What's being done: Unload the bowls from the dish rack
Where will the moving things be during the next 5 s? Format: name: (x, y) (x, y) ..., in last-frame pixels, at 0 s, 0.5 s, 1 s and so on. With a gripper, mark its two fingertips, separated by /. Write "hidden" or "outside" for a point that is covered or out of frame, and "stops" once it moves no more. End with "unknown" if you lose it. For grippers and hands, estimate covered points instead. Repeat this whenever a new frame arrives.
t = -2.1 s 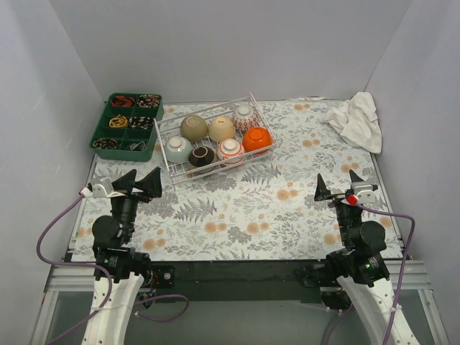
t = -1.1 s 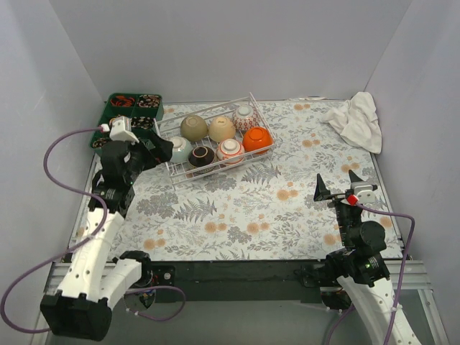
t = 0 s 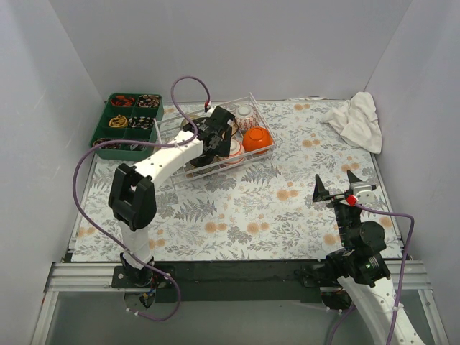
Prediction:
robot's left gripper: (194, 150)/(218, 152) (193, 154)/(214, 157) (190, 157)/(209, 160) (177, 151)/(203, 147) (183, 157)/(207, 149) (181, 163)/(203, 152) (183, 163)/(205, 152) (185, 164)/(206, 151) (190, 162)/(209, 150) (199, 154)/(217, 144) (196, 153)/(217, 142)
robot's right gripper: (317, 174)/(346, 170) (317, 173)/(347, 170) (318, 173)/(347, 170) (318, 173)/(347, 170) (317, 174)/(346, 170) (316, 174)/(346, 170) (316, 174)/(345, 170) (316, 174)/(345, 170) (316, 174)/(345, 170) (316, 174)/(345, 170) (308, 177)/(336, 167)

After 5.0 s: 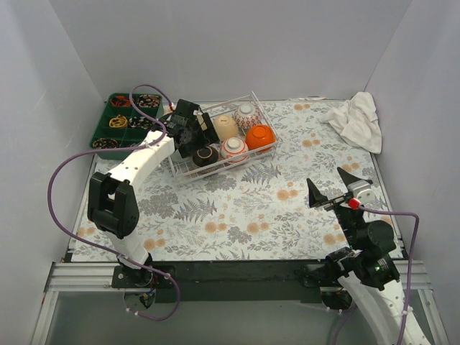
white wire dish rack: (217, 138) (217, 138) (217, 138) (217, 138) (218, 140) (219, 145) stops
white bowl with orange floral pattern: (234, 149) (234, 149) (234, 149) (234, 150) (234, 153) (234, 160) (234, 164) stops
beige bowl: (224, 128) (224, 128) (224, 128) (224, 128) (225, 130) (228, 136) (229, 139) hidden hidden hidden hidden
black bowl: (206, 157) (206, 157) (206, 157) (206, 157) (205, 159) (204, 164) stops
orange bowl: (260, 138) (260, 138) (260, 138) (260, 138) (261, 143) (261, 152) stops
white bowl with red lattice pattern: (247, 116) (247, 116) (247, 116) (247, 116) (249, 120) (253, 127) (254, 129) stops
robot's left gripper: (196, 153)/(217, 142) (181, 149)/(206, 145) (181, 156)/(205, 156) (178, 152)/(203, 152) (178, 152)/(203, 152) (179, 153)/(204, 154) (200, 151)/(225, 157) (224, 153)/(243, 157) (226, 154)/(240, 156) (224, 154)/(237, 155) (220, 155)/(237, 155)
robot's right gripper: (308, 177)/(336, 167) (278, 167)/(300, 155) (252, 139)/(272, 132) (241, 147)/(259, 143) (240, 153)/(258, 149) (237, 168)/(254, 163) (256, 169)/(276, 162) (267, 184)/(287, 178) (266, 183)/(287, 178) stops

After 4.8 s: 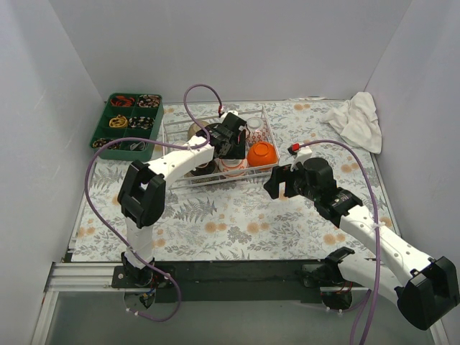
white bowl with orange floral pattern: (233, 164) (232, 164) (230, 164) (225, 164) (224, 162) (226, 159) (230, 157) (232, 154) (239, 145) (297, 140) (323, 151)
black bowl: (203, 166) (202, 167) (200, 168) (195, 169) stops
robot's left gripper: (220, 155)/(237, 155) (222, 155)/(236, 155) (218, 157)/(230, 156) (214, 158)/(226, 156) (208, 160)/(220, 156) (213, 154)/(224, 149) (216, 154)/(225, 148) (204, 142)/(211, 137) (164, 135)/(190, 130) (155, 143)/(182, 139) (148, 143)/(176, 139)
robot's right gripper: (264, 185)/(284, 179) (260, 183)/(280, 177) (243, 163)/(261, 161) (237, 161)/(252, 163) (231, 159)/(244, 160) (228, 159)/(239, 161) (229, 156)/(232, 156) (228, 156)/(228, 156) (229, 147)/(229, 147) (284, 138)/(284, 138) (310, 155)/(310, 155)

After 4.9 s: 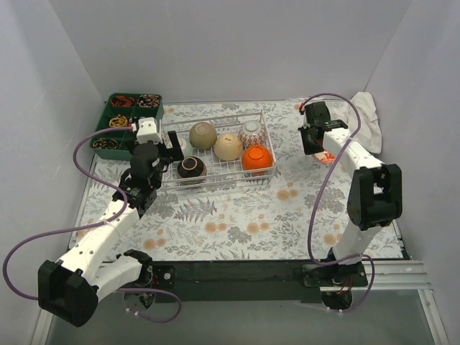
robot's left gripper: (148, 144)/(176, 140) (149, 143)/(177, 140) (152, 144)/(180, 140) (154, 144)/(181, 141) (155, 144)/(183, 142) (156, 144)/(183, 142) (157, 144)/(184, 142) (157, 144)/(184, 142) (143, 145)/(171, 139) (139, 144)/(167, 137) (139, 145)/(167, 137)
robot's right gripper: (311, 152)/(311, 152) (308, 159)/(310, 159) (291, 151)/(311, 145) (256, 144)/(275, 135) (238, 158)/(255, 149) (229, 161)/(245, 153) (222, 164)/(238, 155) (230, 159)/(243, 143) (221, 161)/(229, 141) (221, 159)/(226, 138) (223, 158)/(226, 137)

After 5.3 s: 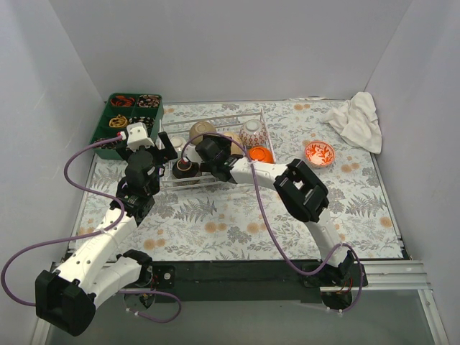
beige bowl: (230, 144) (230, 144) hidden hidden (231, 139) (228, 146) (221, 154) (218, 160) (220, 163) (211, 161) (208, 162)
robot's left gripper: (139, 145)/(167, 137) (139, 145)/(167, 137) (140, 145)/(167, 137) (142, 144)/(170, 137) (147, 143)/(175, 138) (165, 141)/(191, 143) (188, 147)/(209, 152) (209, 159)/(212, 160) (212, 160)/(213, 160) (198, 161)/(199, 161) (196, 162)/(197, 162)
robot's right gripper: (224, 158)/(227, 138) (224, 157)/(227, 139) (222, 158)/(227, 141) (217, 158)/(226, 141) (224, 142)/(239, 131) (227, 146)/(240, 142) (225, 152)/(234, 149) (225, 156)/(232, 153) (229, 161)/(236, 158) (230, 161)/(247, 154) (215, 157)/(232, 149)

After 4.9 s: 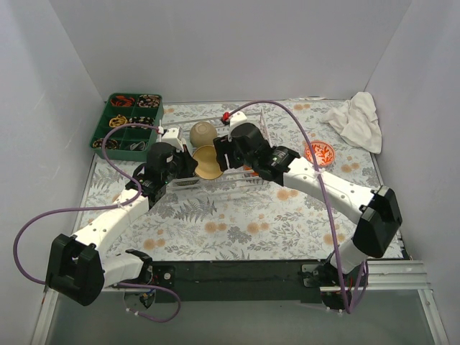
beige bowl: (208, 162) (207, 162) (232, 156) (287, 161) (295, 185) (292, 191) stops
black bowl: (186, 170) (186, 170) (186, 170) (186, 170) (186, 170) (186, 170) (186, 170) (186, 170) (192, 167) (206, 162) (210, 160)
robot's left gripper: (196, 162)/(197, 162) (195, 161)/(197, 161) (181, 147)/(200, 147) (176, 144)/(201, 143) (174, 144)/(199, 143) (174, 145)/(199, 144) (177, 149)/(202, 147) (182, 167)/(207, 163) (192, 162)/(216, 158) (210, 152)/(234, 148) (208, 145)/(233, 142)
robot's right gripper: (217, 158)/(234, 151) (218, 154)/(221, 152) (233, 153)/(233, 153) (305, 160)/(305, 160) (305, 190)/(306, 190) (299, 191)/(308, 193) (298, 173)/(319, 176) (293, 178)/(313, 178) (289, 183)/(309, 181) stops

